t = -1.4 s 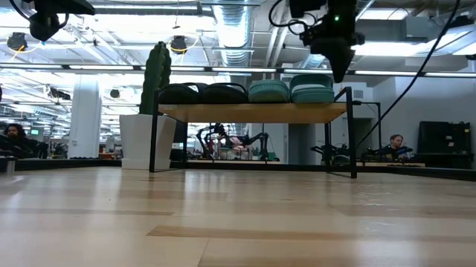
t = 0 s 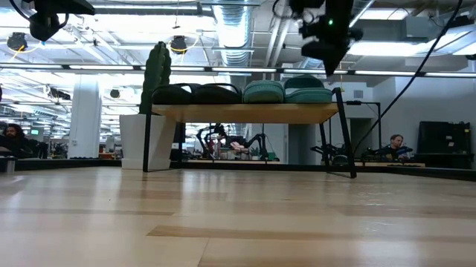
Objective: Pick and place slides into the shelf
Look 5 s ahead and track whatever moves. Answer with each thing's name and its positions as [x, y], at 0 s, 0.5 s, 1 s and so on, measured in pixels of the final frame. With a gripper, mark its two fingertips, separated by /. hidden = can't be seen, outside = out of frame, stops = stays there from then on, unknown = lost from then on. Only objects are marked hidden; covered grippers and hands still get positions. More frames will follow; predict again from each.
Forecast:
robot's left gripper: [97, 15]/[97, 15] [97, 15]/[97, 15] [97, 15]/[97, 15] [96, 15]/[96, 15] [96, 15]/[96, 15] [96, 15]/[96, 15] [96, 15]/[96, 15] [97, 15]/[97, 15] [100, 20]/[100, 20] [115, 3]/[115, 3] [125, 46]/[125, 46]
robot's right gripper: [327, 79]/[327, 79] [297, 59]/[297, 59] [287, 101]/[287, 101] [290, 96]/[290, 96] [296, 64]/[296, 64] outside [357, 26]/[357, 26] [367, 74]/[367, 74] [373, 109]/[373, 109] [377, 118]/[377, 118] [377, 118]/[377, 118]

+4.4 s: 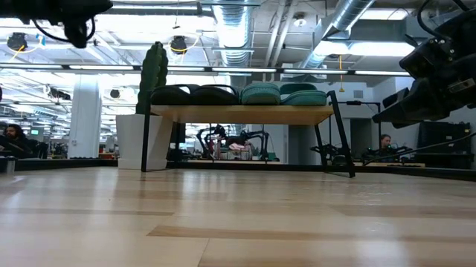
robot's left gripper: [114, 12]/[114, 12] [124, 35]/[124, 35] [123, 73]/[123, 73] stops

